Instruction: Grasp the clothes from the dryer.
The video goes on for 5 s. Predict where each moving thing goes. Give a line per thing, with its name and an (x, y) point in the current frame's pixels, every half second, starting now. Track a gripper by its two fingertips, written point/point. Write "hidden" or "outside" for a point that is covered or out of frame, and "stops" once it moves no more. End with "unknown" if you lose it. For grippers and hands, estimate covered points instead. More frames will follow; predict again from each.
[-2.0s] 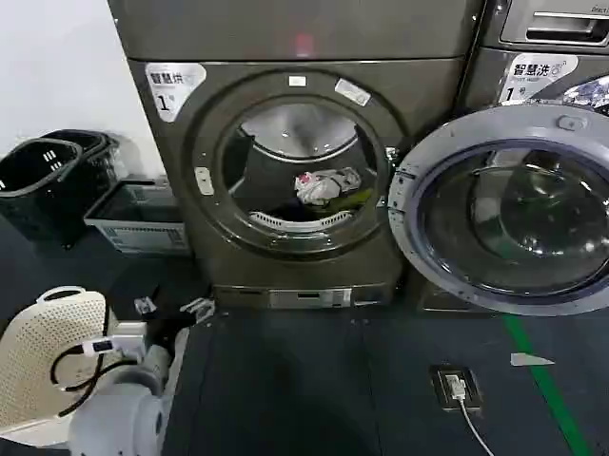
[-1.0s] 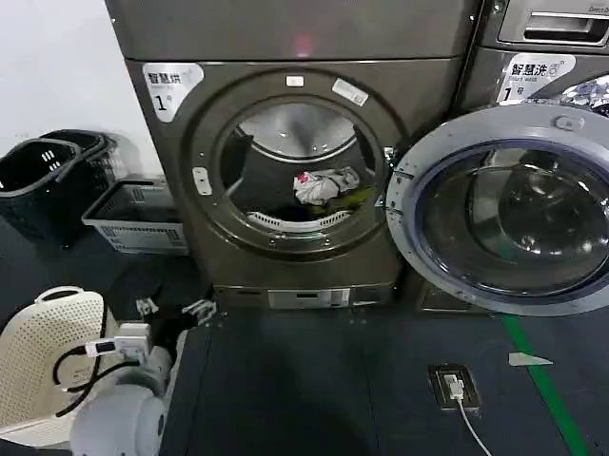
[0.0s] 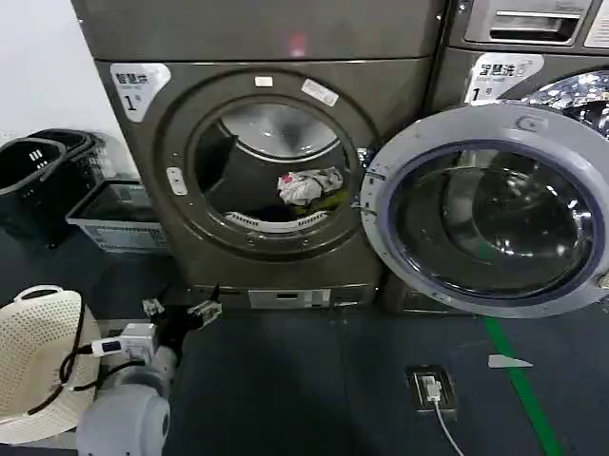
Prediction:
dark garment: (271, 213) (264, 213) (257, 214) (249, 215) (249, 220) (248, 226) (248, 234) (245, 245) (240, 261) (237, 277) (235, 294)
olive green garment: (324, 202) (316, 203) (307, 204) (299, 204) (298, 210) (296, 216) (297, 224) (297, 234) (294, 249) (294, 264) (296, 281)
robot's left gripper: (185, 287)/(222, 288) (186, 287)/(223, 288) (188, 287)/(224, 288) (190, 287)/(226, 289) (193, 286)/(229, 288) (197, 287)/(232, 289) stops

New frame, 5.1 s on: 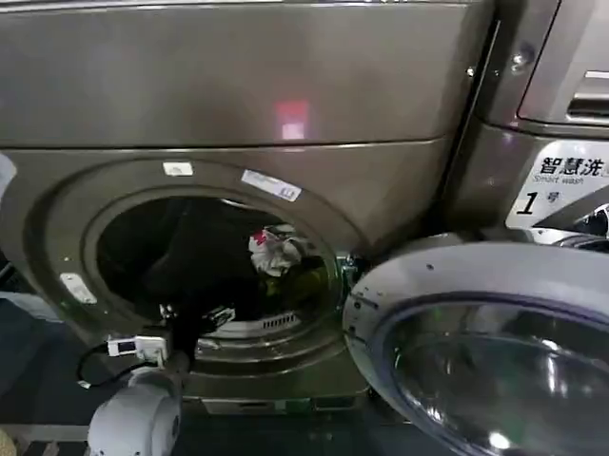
dark garment: (235, 297) (236, 304) (238, 310) (238, 312) (238, 312) (238, 312) (239, 311) (241, 308) (243, 301) (234, 293) (223, 284)
olive green garment: (296, 284) (297, 290) (299, 296) (299, 297) (299, 297) (299, 297) (299, 297) (299, 297) (297, 296) (289, 293) (283, 293)
robot's left gripper: (199, 290)/(235, 293) (195, 280)/(230, 284) (202, 273)/(230, 289) (231, 262)/(238, 292) (228, 275)/(228, 306) (234, 286)/(232, 316) (242, 296)/(240, 323) (247, 315)/(247, 315) (253, 309)/(253, 309) (258, 246)/(258, 246) (230, 204)/(230, 204)

